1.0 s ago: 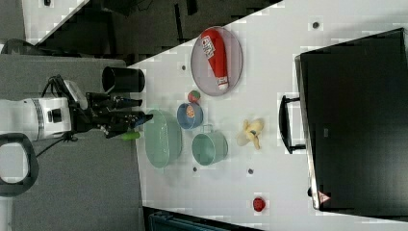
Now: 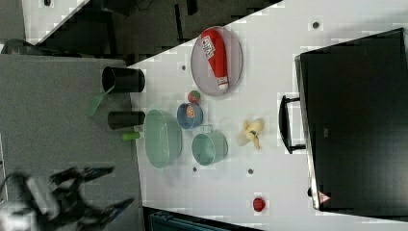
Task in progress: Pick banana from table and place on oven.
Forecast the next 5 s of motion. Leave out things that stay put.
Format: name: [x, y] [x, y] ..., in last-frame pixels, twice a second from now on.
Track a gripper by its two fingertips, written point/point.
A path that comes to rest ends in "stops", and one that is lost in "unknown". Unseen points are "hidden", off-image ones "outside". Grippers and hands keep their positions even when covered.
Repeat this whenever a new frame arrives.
yellow peeled plush banana: [252, 132] [252, 132] [252, 132] [252, 133] [252, 133] [236, 129] [219, 125] [158, 133] [187, 134] [230, 134] [311, 133]
black robot gripper: [114, 169]/[134, 200] [170, 146]/[187, 172] [216, 129]/[231, 151] [231, 133]/[245, 150] [245, 137]/[259, 149] [230, 133]/[243, 143] [215, 129]/[227, 136] [152, 139]/[167, 146] [179, 139]/[194, 150] [220, 140]/[236, 152] [302, 143]/[317, 153]

